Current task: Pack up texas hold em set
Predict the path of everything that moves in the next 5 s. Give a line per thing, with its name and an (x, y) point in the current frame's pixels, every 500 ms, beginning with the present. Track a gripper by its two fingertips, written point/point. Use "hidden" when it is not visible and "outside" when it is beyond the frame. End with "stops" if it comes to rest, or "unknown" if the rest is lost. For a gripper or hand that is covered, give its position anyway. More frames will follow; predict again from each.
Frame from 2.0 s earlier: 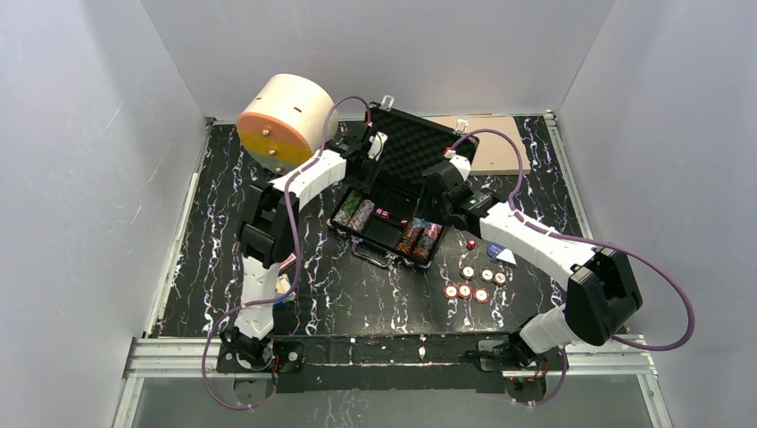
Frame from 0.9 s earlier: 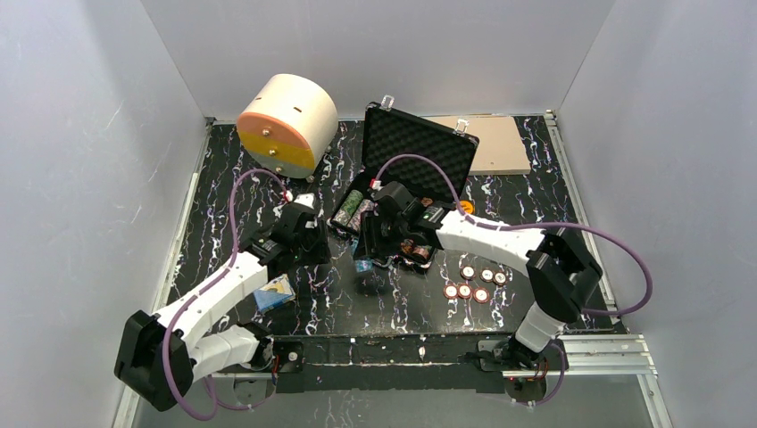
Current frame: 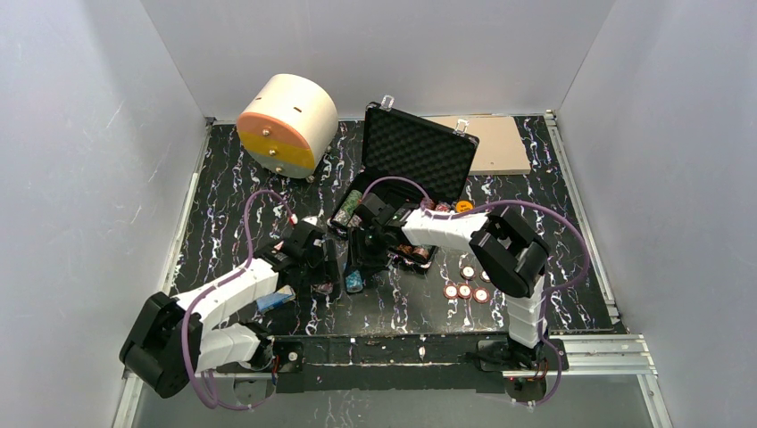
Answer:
blue poker chip stack: (354, 281) (347, 281) (338, 284) (328, 283) (331, 264) (356, 204) (377, 173) (376, 168) (364, 183) (361, 185) (360, 188)
purple poker chip stack: (323, 280) (323, 278) (318, 277) (308, 276) (302, 275) stops
robot's left gripper: (318, 280)/(339, 275) (314, 255)/(332, 249) (301, 244)/(320, 237) (297, 242)/(318, 236) (297, 237)/(318, 233) (284, 193)/(314, 186) (292, 195)/(327, 187) (293, 239)/(326, 233) (291, 250)/(324, 245) stops
robot's right gripper: (346, 275)/(359, 277) (341, 274)/(354, 278) (336, 277)/(348, 283) (324, 276)/(336, 282) (322, 273)/(333, 279) (348, 213)/(361, 220) (380, 158)/(392, 165) (373, 155)/(385, 161) (359, 171)/(373, 175) (360, 167)/(363, 168) (358, 171)/(374, 177)

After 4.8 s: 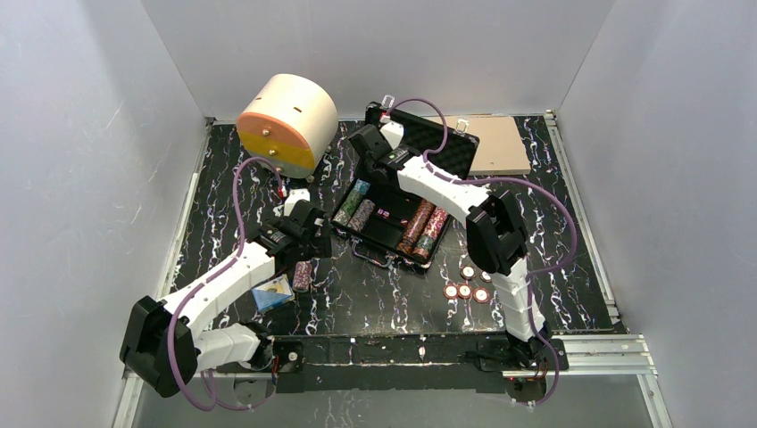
blue poker chip stack: (361, 187) (358, 189) (358, 189) (361, 187) (361, 187) (361, 187) (370, 177) (374, 193) stops
robot's left gripper: (290, 252)/(323, 246) (291, 250)/(324, 245) (290, 250)/(323, 245) (290, 250)/(323, 245) (290, 250)/(323, 245) (289, 250)/(322, 244) (289, 250)/(322, 244) (285, 256)/(319, 251) (284, 262)/(317, 257) (285, 264)/(314, 261) (294, 274)/(309, 273)
robot's right gripper: (360, 172)/(370, 176) (358, 177)/(377, 184) (359, 178)/(373, 183) (359, 179)/(371, 187) (360, 178)/(372, 185) (360, 176)/(373, 181) (369, 165)/(382, 171) (373, 185)/(386, 191) (370, 187)/(384, 195) (370, 181)/(390, 192) (377, 153)/(397, 163)

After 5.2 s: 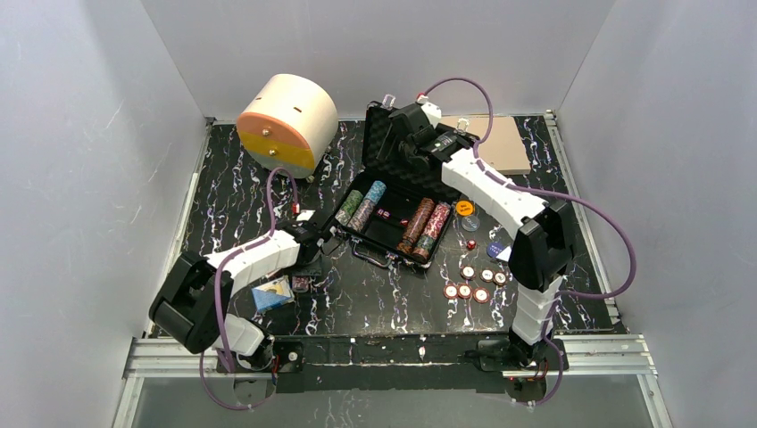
purple poker chip stack: (302, 275) (321, 239) (352, 195) (365, 186) stops
robot's left gripper: (297, 274)/(308, 273) (314, 229)/(326, 229) (362, 184)/(372, 187) (368, 171)/(377, 176) (366, 175)/(376, 179) (363, 178)/(372, 182) (353, 173)/(374, 181) (357, 164)/(378, 167) (360, 167)/(370, 167) (365, 173)/(374, 173) (364, 174)/(372, 174)
robot's right gripper: (382, 153)/(402, 162) (407, 138)/(426, 149) (462, 138)/(486, 153) (472, 149)/(496, 164) (474, 153)/(499, 167) (474, 153)/(500, 166) (473, 153)/(498, 167) (473, 156)/(498, 169) stops

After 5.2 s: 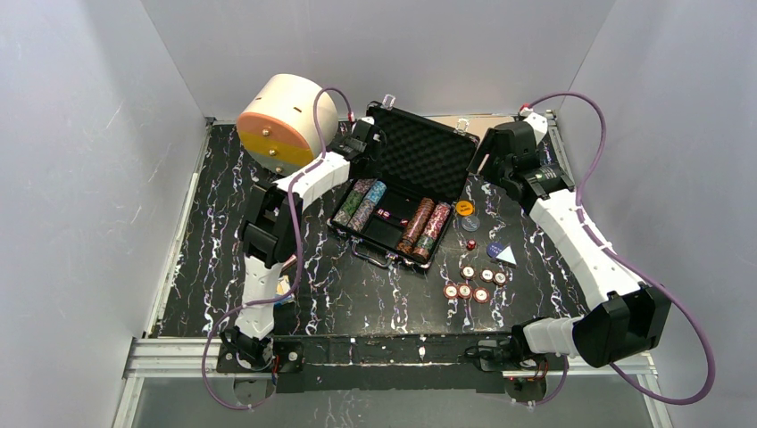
blue poker chip stack: (376, 190) (376, 190) (376, 190) (376, 191) (378, 193) (382, 196) (389, 198) (393, 200) (393, 200) (391, 201) (366, 211)
purple poker chip stack: (363, 184) (366, 182) (367, 181) (367, 181) (368, 183) (371, 186) (378, 190) (381, 192) (381, 192) (379, 193) (352, 206)
black poker case: (402, 188) (402, 188) (402, 188) (403, 188) (406, 189) (411, 190) (419, 191) (422, 192) (422, 192) (420, 192) (393, 202)
robot's left gripper: (361, 175)/(373, 174) (340, 170)/(370, 167) (329, 196)/(360, 195) (332, 200)/(360, 197) (340, 214)/(357, 210) (356, 227)/(372, 223) (357, 237)/(383, 234) (360, 207)/(386, 203) (363, 211)/(385, 204) (368, 221)/(386, 216) (342, 217)/(366, 213)
robot's right gripper: (475, 161)/(501, 174) (455, 179)/(482, 191) (443, 211)/(470, 226) (439, 215)/(465, 231) (440, 216)/(465, 230) (441, 214)/(467, 227) (451, 207)/(477, 221) (481, 205)/(489, 215) (474, 197)/(479, 206) (469, 198)/(473, 207) (438, 206)/(444, 214)

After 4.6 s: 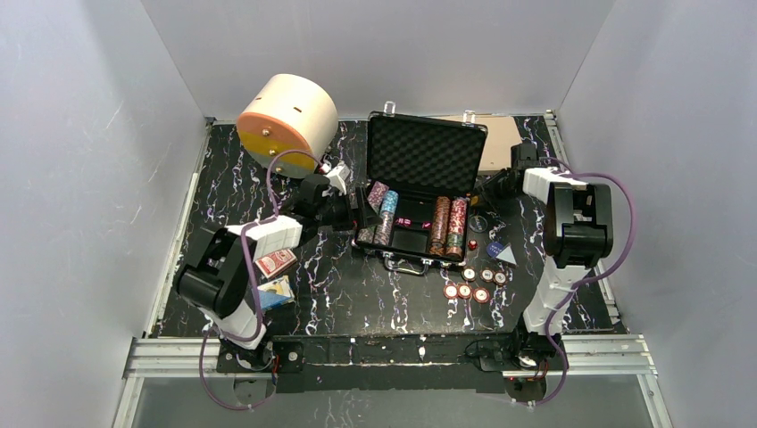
blue poker chip stack: (390, 201) (356, 215) stops
purple poker chip stack: (377, 194) (342, 210) stops
black poker case: (419, 192) (384, 207) stops
robot's left gripper: (364, 225)/(383, 221) (331, 213)/(357, 208) (281, 195)/(313, 183) (248, 203)/(279, 185) (239, 213)/(272, 195) (240, 219)/(274, 202) (240, 220)/(275, 203) (242, 221)/(276, 205) (242, 222)/(277, 206) stops
robot's right gripper: (466, 197)/(470, 206) (435, 210)/(442, 218) (449, 177)/(466, 192) (343, 197)/(368, 207) (337, 197)/(356, 203) (336, 199)/(352, 202) (333, 204)/(348, 207) stops

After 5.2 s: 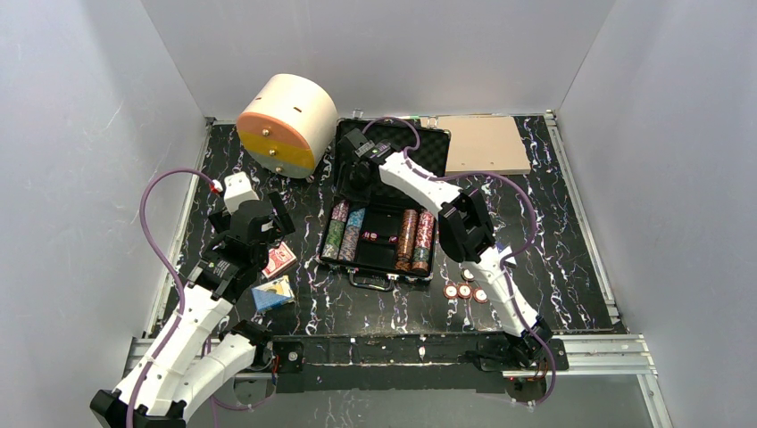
robot's left gripper: (247, 226)/(281, 210) (247, 226)/(281, 210) (259, 227)/(292, 214) (311, 229)/(336, 222) (332, 211)/(346, 207) (336, 211)/(349, 208) (336, 210)/(346, 209) stops
robot's right gripper: (335, 206)/(349, 211) (335, 205)/(350, 211) (338, 194)/(361, 201) (374, 178)/(394, 183) (385, 169)/(407, 173) (401, 168)/(422, 172) (407, 169)/(428, 173) (415, 171)/(437, 176) (416, 172)/(437, 178) (416, 174)/(437, 179) (403, 190)/(416, 192)

